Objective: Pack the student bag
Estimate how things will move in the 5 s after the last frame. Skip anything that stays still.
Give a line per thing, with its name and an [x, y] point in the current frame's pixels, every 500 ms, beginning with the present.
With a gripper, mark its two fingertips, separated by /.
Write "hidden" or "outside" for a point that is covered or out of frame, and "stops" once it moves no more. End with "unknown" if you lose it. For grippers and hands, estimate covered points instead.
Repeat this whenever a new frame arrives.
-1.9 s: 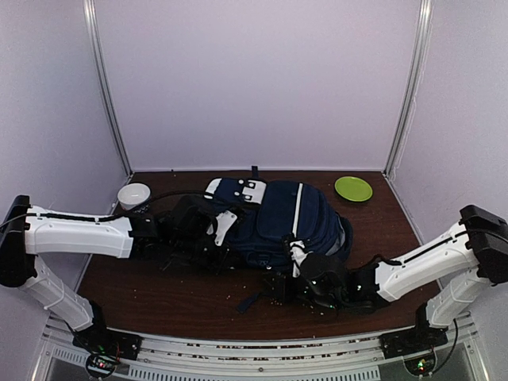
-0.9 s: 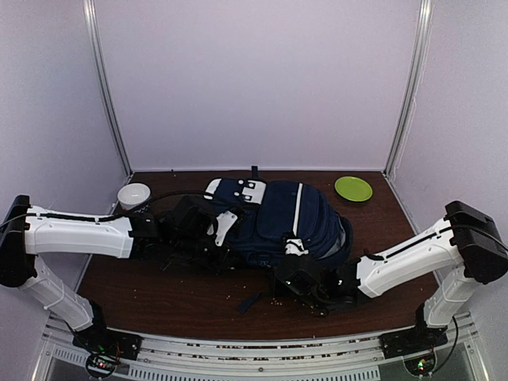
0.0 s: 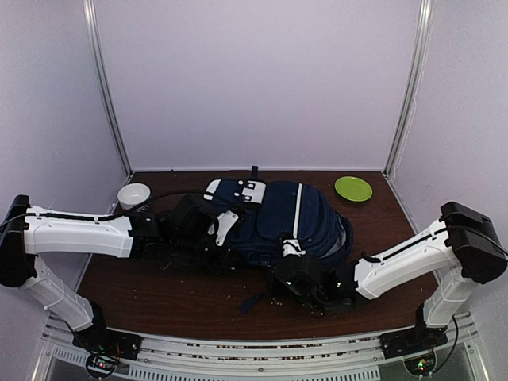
robot's right gripper: [266, 271]/[271, 270] [268, 272]/[270, 272] [271, 274]/[271, 274] [280, 278]/[280, 278] [270, 279]/[280, 277] [259, 275]/[274, 273] [270, 273]/[281, 272] [269, 276]/[280, 275] [262, 276]/[276, 273] [259, 273]/[270, 272] [266, 272]/[268, 272]

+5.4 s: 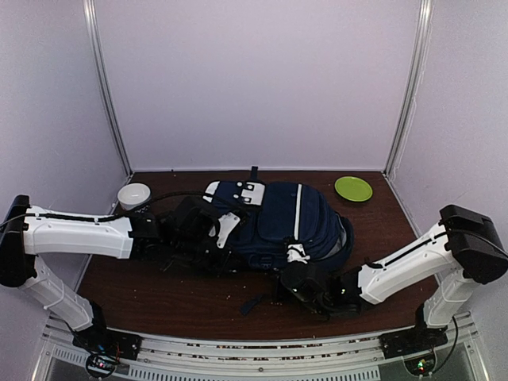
robot's left gripper: [243, 262]/[243, 262] [243, 261]/[243, 261] [243, 261]/[243, 261] [232, 256]/[232, 256] [225, 251]/[225, 251] [225, 252]/[225, 252] [227, 256]/[227, 256] [225, 257]/[227, 257] [220, 250]/[234, 257] [259, 253]/[270, 259] [266, 261]/[276, 267]
robot's right gripper: [272, 274]/[273, 274] [282, 274]/[283, 274] [290, 276]/[291, 276] [279, 280]/[280, 280] [275, 281]/[276, 281] [288, 284]/[289, 284] [289, 288]/[295, 287] [305, 288]/[316, 285] [302, 287]/[314, 286] [296, 291]/[308, 289] [291, 291]/[300, 290]

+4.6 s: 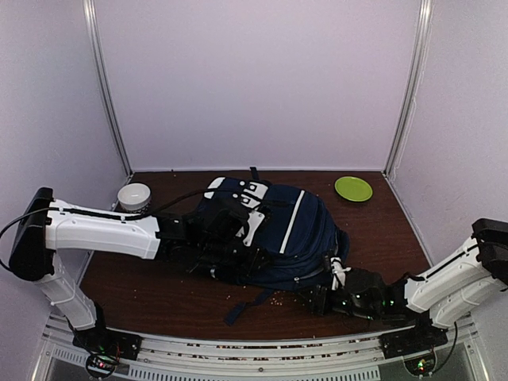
robot's left gripper: [263, 256]/[274, 262] [267, 262]/[277, 267] [269, 263]/[279, 268] [269, 263]/[279, 268] [269, 263]/[279, 268] [269, 264]/[279, 269] [269, 266]/[279, 272] [272, 273]/[284, 285] [295, 270]/[308, 289] [291, 271]/[302, 288] [288, 275]/[288, 275]
robot's right gripper: [296, 291]/[306, 290] [290, 291]/[299, 289] [288, 287]/[296, 286] [288, 285]/[295, 285] [289, 287]/[296, 287] [293, 288]/[296, 288] [302, 286]/[302, 286] [323, 282]/[324, 282] [323, 282]/[324, 282] [322, 282]/[323, 282] [317, 279]/[317, 279]

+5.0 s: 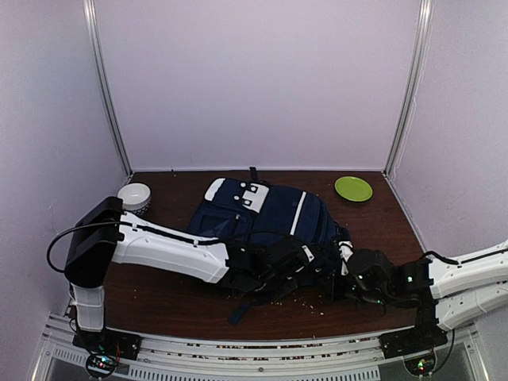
navy blue backpack: [268, 235] [254, 235] [250, 235] [251, 233] [250, 227] [246, 228] [244, 231] [243, 232] stops
robot's left gripper: [288, 275]/[288, 275] [252, 279]/[252, 279] [246, 279]/[246, 279] [241, 272]/[241, 272] [241, 258]/[241, 258] [215, 259]/[215, 259] [207, 254]/[227, 271] [232, 265]/[247, 287] [252, 267]/[265, 290] [258, 274]/[258, 274] [249, 277]/[249, 277]
robot's right gripper: [317, 279]/[317, 279] [294, 278]/[295, 278] [295, 280]/[295, 280] [304, 279]/[304, 279] [294, 277]/[294, 277] [275, 274]/[276, 273] [272, 280]/[272, 280] [271, 282]/[271, 282] [270, 282]/[271, 282] [279, 280]/[279, 280] [300, 274]/[301, 274]

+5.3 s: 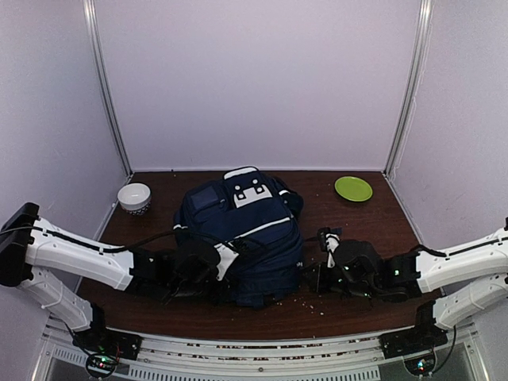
navy blue backpack: [239, 237] [236, 240] [235, 241] [234, 242] [234, 242] [242, 242] [258, 240] [264, 233] stops
robot's left gripper: [235, 280]/[235, 280] [203, 277]/[203, 277] [188, 275]/[205, 285] [167, 261]/[192, 274] [155, 258]/[181, 259] [171, 271]/[192, 271] [200, 245]/[208, 245] [194, 213]/[211, 210] [192, 242]/[216, 246] [186, 257]/[209, 260] [186, 259]/[210, 263]
robot's right gripper: [302, 273]/[303, 273] [292, 275]/[292, 275] [285, 285]/[292, 285] [301, 246]/[318, 246] [296, 204]/[311, 212] [293, 212]/[293, 212] [313, 237]/[313, 237] [300, 245]/[305, 248] [291, 261]/[303, 262] [282, 285]/[296, 283] [276, 282]/[289, 280]

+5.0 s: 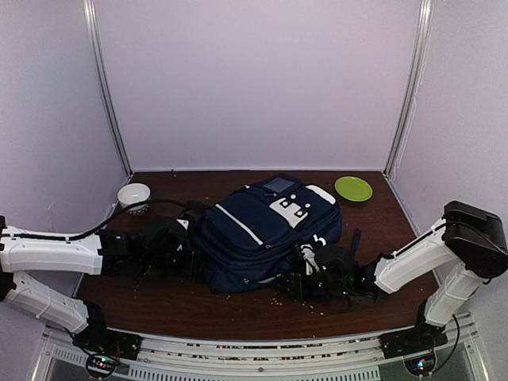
robot's left gripper: [186, 259]/[210, 262] [187, 260]/[211, 264] [188, 259]/[212, 263] [188, 259]/[212, 263] [191, 260]/[214, 264] [193, 260]/[216, 264] [194, 260]/[216, 264] [193, 259]/[216, 263] [189, 259]/[211, 263] [179, 236]/[203, 241] [188, 238]/[208, 242]
robot's right gripper: [276, 283]/[289, 280] [274, 283]/[284, 281] [278, 283]/[281, 283] [281, 283]/[281, 283] [272, 288]/[272, 288] [259, 291]/[259, 291] [248, 292]/[249, 292] [248, 292]/[249, 292] [246, 297]/[256, 290] [298, 245]/[312, 249] [316, 224]/[334, 234]

